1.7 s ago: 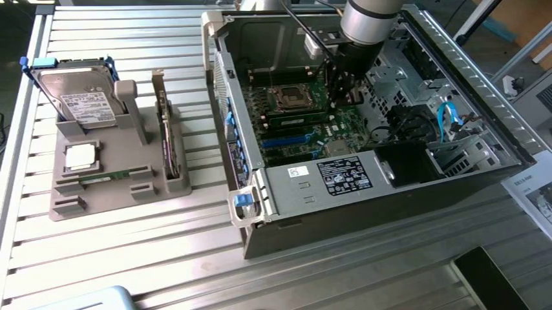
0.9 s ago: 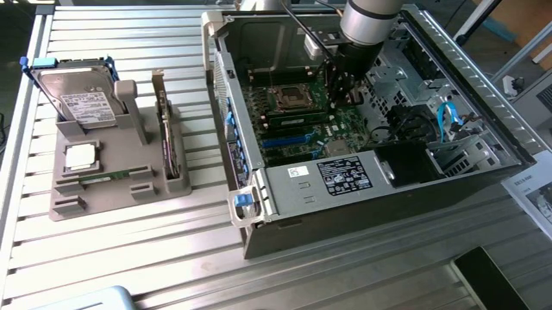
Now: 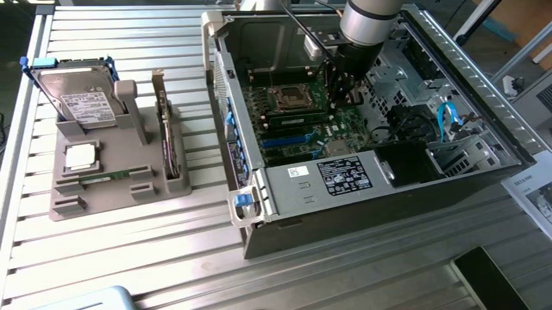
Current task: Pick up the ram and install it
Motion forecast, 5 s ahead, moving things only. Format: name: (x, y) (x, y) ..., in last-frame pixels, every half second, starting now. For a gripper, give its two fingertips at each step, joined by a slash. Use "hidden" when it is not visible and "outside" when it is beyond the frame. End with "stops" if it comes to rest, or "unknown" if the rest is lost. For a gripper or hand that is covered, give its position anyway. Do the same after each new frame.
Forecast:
gripper: (333, 111)/(333, 111) (333, 111)/(333, 112) (333, 111)/(333, 112) (334, 108)/(334, 108) (335, 107)/(335, 107) (332, 107)/(332, 107) (326, 108)/(327, 108) (321, 108)/(322, 108) (314, 109)/(314, 109) (310, 110)/(310, 110) (309, 110)/(309, 110)

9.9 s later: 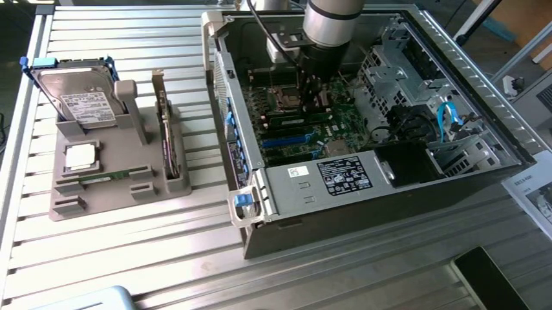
gripper: (306, 114)/(306, 114) (305, 114)/(305, 114) (305, 114)/(305, 115) (306, 113)/(306, 113) (306, 111)/(306, 112) (307, 110)/(307, 111) (307, 109)/(307, 109) (307, 109)/(307, 109) (305, 109)/(305, 109) (299, 110)/(299, 110) (294, 110)/(294, 111)

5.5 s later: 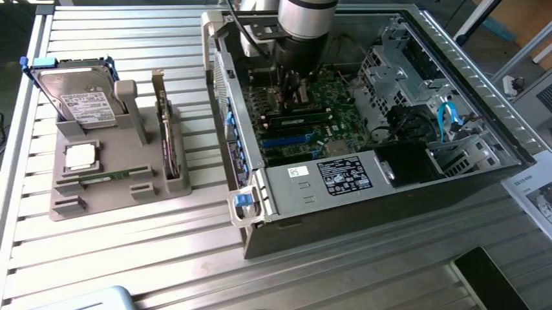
gripper: (289, 111)/(289, 111) (284, 112)/(285, 112) (280, 112)/(280, 112) (279, 112)/(279, 112) (279, 113)/(279, 113) (278, 115)/(278, 115) stops

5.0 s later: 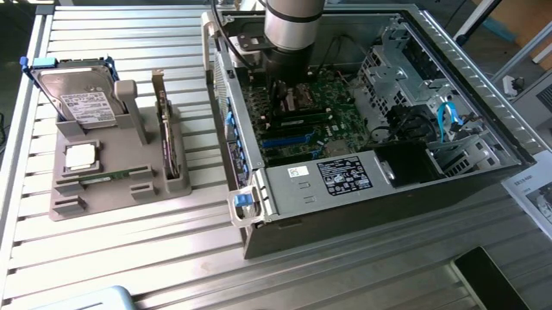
gripper: (277, 118)/(277, 119) (277, 118)/(277, 119) (278, 117)/(278, 117) (278, 115)/(278, 115) (279, 112)/(279, 112) (280, 109)/(280, 109) (280, 108)/(280, 108) (280, 106)/(280, 106) (281, 105)/(281, 105) (281, 103)/(281, 104) (282, 100)/(282, 100)

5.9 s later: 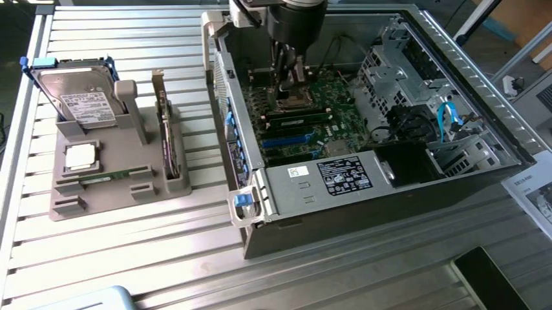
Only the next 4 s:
gripper: (283, 96)/(283, 96) (283, 95)/(283, 95) (289, 95)/(289, 95) (299, 94)/(299, 94) (308, 93)/(308, 93) (313, 92)/(314, 92) (317, 92)/(317, 92) (317, 91)/(317, 92) (319, 87)/(319, 87)

